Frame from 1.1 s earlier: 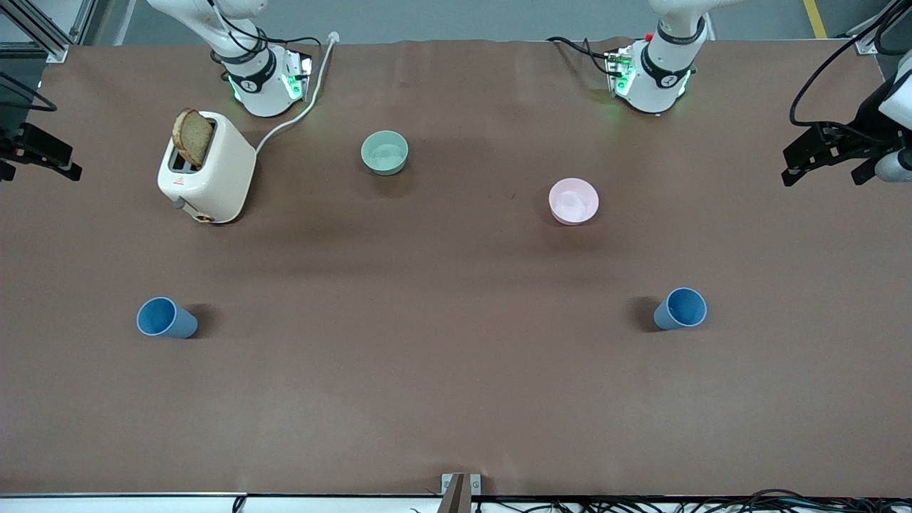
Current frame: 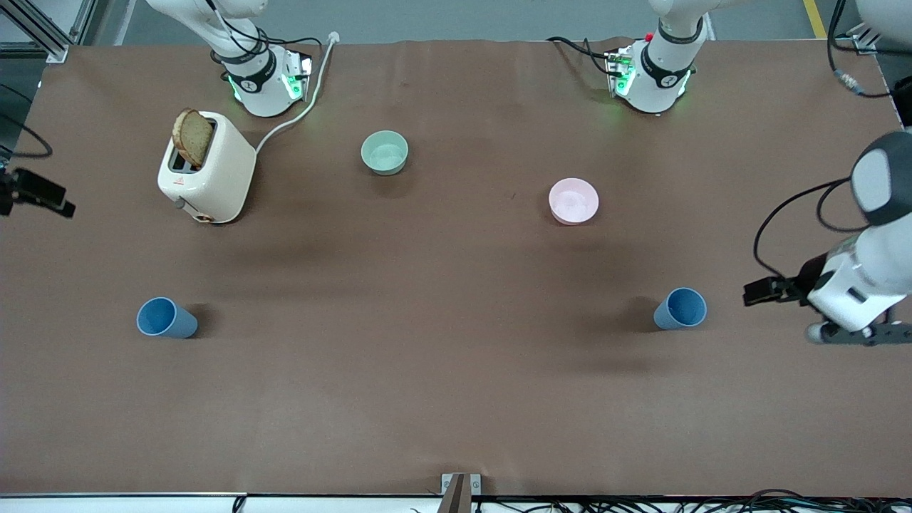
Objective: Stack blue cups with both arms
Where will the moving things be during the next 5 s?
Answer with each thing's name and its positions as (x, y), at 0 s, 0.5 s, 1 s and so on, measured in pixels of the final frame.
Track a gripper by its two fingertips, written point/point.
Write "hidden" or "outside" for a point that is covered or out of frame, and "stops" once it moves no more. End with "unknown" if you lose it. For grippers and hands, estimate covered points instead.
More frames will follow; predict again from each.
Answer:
blue cup: (167, 318) (167, 318) (167, 318) (158, 314) (137, 306) (93, 256) (75, 189) (82, 182) (84, 183) (86, 184) (100, 187)
blue cup: (680, 309) (680, 309) (680, 309) (680, 309) (680, 309) (683, 316) (698, 322) (688, 320) (592, 301) (496, 281) (465, 276)
robot's left gripper: (746, 302)/(795, 302) (705, 316)/(746, 316) (693, 307)/(731, 310) (692, 306)/(715, 308) (691, 306)/(702, 307) (702, 316)/(704, 316) (720, 320)/(722, 321) (709, 318)/(711, 319) (559, 284)/(561, 284) (489, 272)/(491, 271) (471, 269)/(482, 268)
robot's right gripper: (14, 213)/(72, 215) (78, 299)/(124, 301) (111, 318)/(146, 318) (137, 320)/(152, 319) (131, 313)/(133, 313) (66, 254)/(69, 253) (55, 185)/(57, 186) (55, 178)/(58, 178) (60, 180)/(63, 180) stops

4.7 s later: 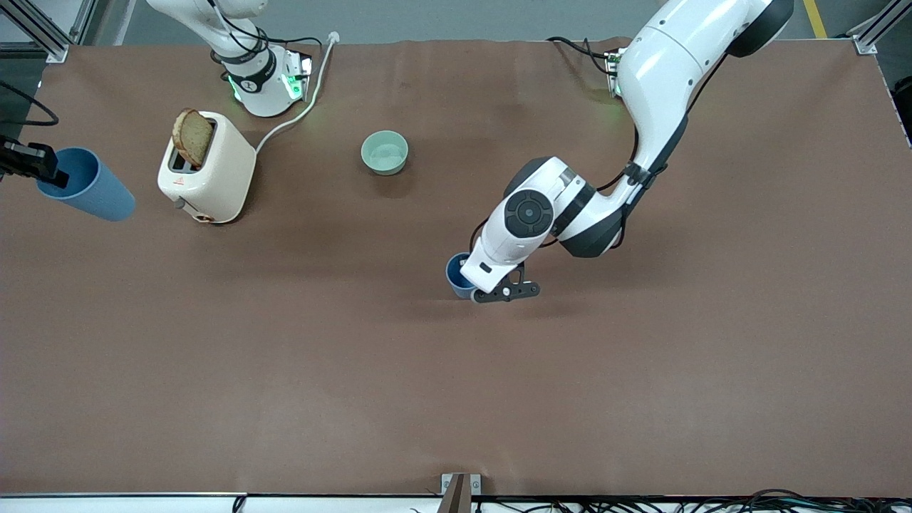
blue cup: (87, 184) (106, 189) (153, 197) (314, 230) (424, 250) (472, 254) (468, 259) (465, 275) stops
robot's left gripper: (481, 269)/(483, 269) (465, 270)/(485, 268) (510, 291)/(553, 282) (640, 296)/(691, 289) (729, 288)/(786, 283) (780, 240)/(843, 234) (790, 232)/(855, 227) (782, 196)/(842, 191) (784, 175)/(847, 174) (771, 173)/(834, 175) (768, 166)/(831, 169)
robot's right gripper: (63, 181)/(66, 181) (64, 181)/(66, 181) (125, 195)/(128, 195) (301, 226)/(303, 226) (408, 249)/(410, 250) (452, 250)/(454, 250) (449, 255)/(451, 255) (439, 257)/(458, 261) (302, 270)/(348, 283) (148, 236)/(196, 251) (32, 186)/(88, 196)

